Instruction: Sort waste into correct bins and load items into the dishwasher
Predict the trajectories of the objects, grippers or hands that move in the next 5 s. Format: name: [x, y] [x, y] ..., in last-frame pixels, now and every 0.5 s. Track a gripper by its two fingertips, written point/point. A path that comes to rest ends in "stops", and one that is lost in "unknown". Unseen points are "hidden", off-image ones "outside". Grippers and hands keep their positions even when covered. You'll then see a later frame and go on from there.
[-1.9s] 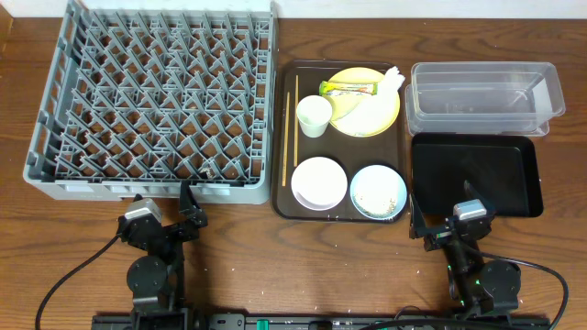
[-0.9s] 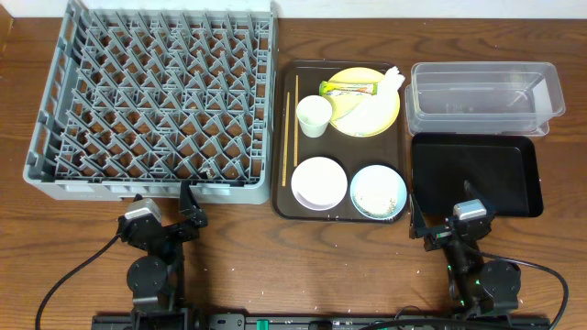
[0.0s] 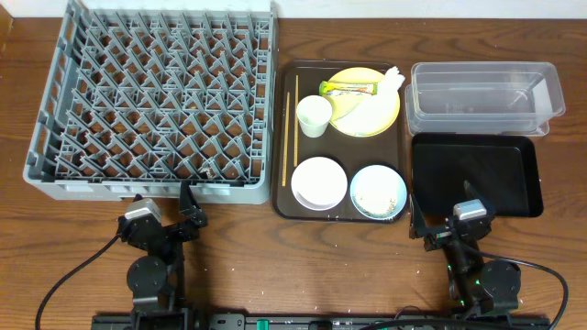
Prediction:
yellow-green snack wrapper: [349, 89] [349, 89] [349, 89] [349, 89] [349, 89] [349, 89] [349, 89] [351, 86] [375, 65] [399, 43] [435, 58]
robot's right gripper: [412, 193]/[462, 182] [416, 191]/[468, 181] [427, 180]/[483, 170] [404, 140]/[456, 115] [373, 62]/[411, 44] [346, 68]/[373, 38] [342, 81]/[360, 54] [344, 101]/[359, 80] [345, 98]/[355, 84] [364, 70]/[364, 70] [483, 51]/[483, 51]

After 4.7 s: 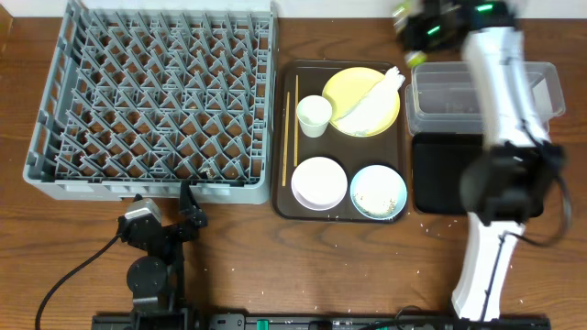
yellow-green snack wrapper: [408, 35] [453, 74] [484, 102] [481, 99] [481, 99] [481, 99] [481, 99] [481, 99] [481, 99] [481, 97] [481, 91]
white paper napkin: [372, 105] [372, 105] [372, 105] [372, 105] [372, 105] [372, 105] [371, 107] [375, 87] [413, 83] [461, 100] [469, 119]
robot's right gripper: [406, 33]/[406, 33] [501, 77]/[501, 77] [496, 48]/[519, 86] [392, 42]/[429, 58] [352, 80]/[385, 96] [353, 99]/[384, 113] [366, 109]/[371, 111] [368, 95]/[368, 95] [457, 45]/[457, 45] [469, 70]/[478, 98] [431, 58]/[470, 79]

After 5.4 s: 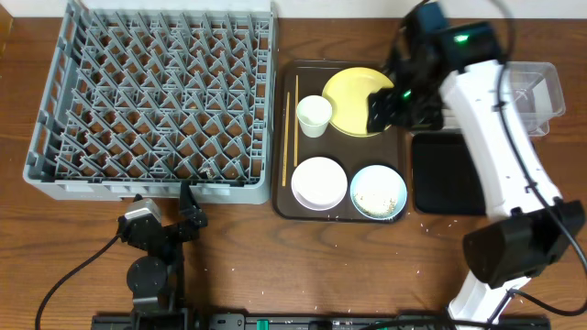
light blue bowl: [378, 192] [378, 192] [378, 192] [378, 190] [378, 185] [394, 174] [453, 157] [462, 158] [466, 157] [477, 156] [479, 156]
rice and food scraps: [377, 195] [377, 195] [377, 196] [378, 195] [378, 189] [394, 179] [455, 164] [465, 177] [464, 189] stops
robot's right gripper: [368, 134]/[404, 132] [347, 188]/[369, 179] [347, 207]/[363, 197] [351, 207]/[359, 202] [356, 201]/[356, 201] [363, 173]/[363, 173] [443, 147]/[443, 147] [456, 152]/[456, 152] [477, 144]/[477, 144] [491, 143]/[491, 143] [492, 142]/[492, 142]

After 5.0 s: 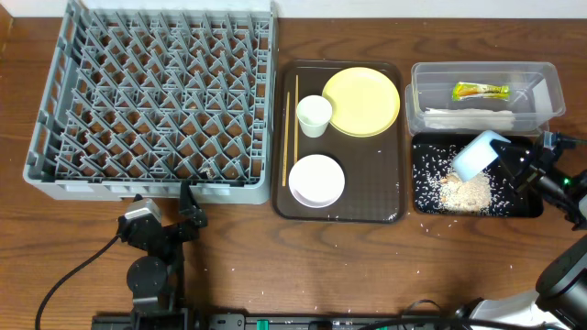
light blue bowl: [479, 156] [477, 162] [483, 152] [413, 144] [389, 164] [377, 170] [372, 169] stops
robot's right gripper: [492, 142]/[492, 142] [485, 150]/[485, 150] [471, 138]/[471, 138] [383, 139]/[383, 139] [364, 166]/[364, 166] [350, 171]/[367, 169] [342, 142]/[360, 140] [340, 108]/[359, 105] [330, 99]/[350, 96] [324, 65]/[347, 62] [327, 84]/[350, 80]

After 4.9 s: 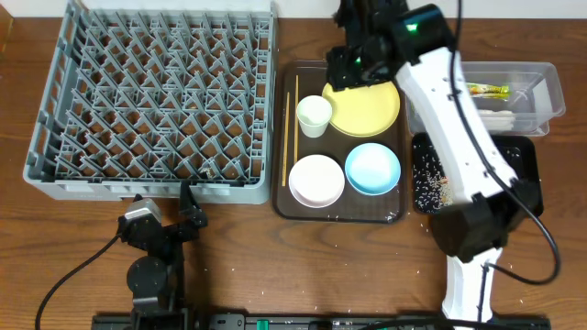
white cup: [314, 115] [314, 115] [314, 115] [314, 115] [314, 115] [314, 115] [321, 101] [341, 66] [353, 43] [338, 47] [303, 66]
robot's left gripper: [142, 197]/[184, 183] [143, 196]/[185, 184] [147, 195]/[189, 184] [147, 195]/[189, 184] [147, 195]/[189, 184] [147, 195]/[190, 184] [147, 195]/[189, 184] [152, 188]/[187, 171] [206, 78]/[226, 59] [260, 115]/[256, 75] [274, 111]/[277, 92]
robot's right gripper: [329, 80]/[352, 76] [323, 95]/[344, 91] [325, 98]/[346, 95] [323, 99]/[343, 95] [327, 110]/[347, 106] [327, 110]/[339, 108] [324, 115]/[324, 115] [340, 81]/[340, 81] [372, 39]/[372, 39] [356, 46]/[356, 46] [311, 64]/[311, 64]

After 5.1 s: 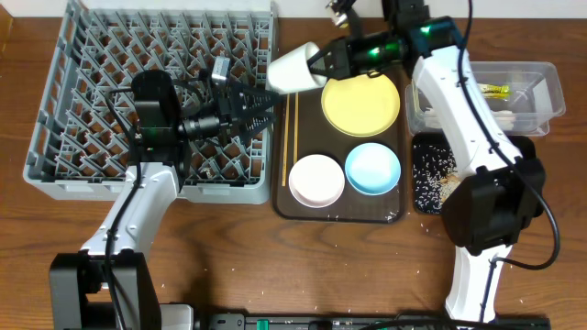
white cup: [295, 70] [287, 79] [278, 88] [269, 97] [260, 100] [241, 98] [228, 115] [240, 143] [240, 154] [240, 164] [239, 169]
robot's left gripper: [275, 113]/[278, 95] [266, 110]/[268, 93] [266, 108]/[268, 92] [265, 108]/[268, 91] [265, 104]/[266, 94] [232, 97]/[233, 81] [207, 127]/[229, 108] [222, 153]/[251, 146] [215, 164]/[256, 156] [224, 137]/[265, 125] [250, 141]/[287, 132]
robot's right gripper: [304, 69]/[304, 69] [293, 77]/[293, 77] [275, 92]/[275, 92] [262, 102]/[262, 102] [263, 100]/[266, 101] [353, 47]/[358, 55] [374, 63]/[408, 67] [383, 74]/[420, 77] [377, 77]/[414, 78] [365, 92]/[395, 91] [351, 105]/[375, 102]

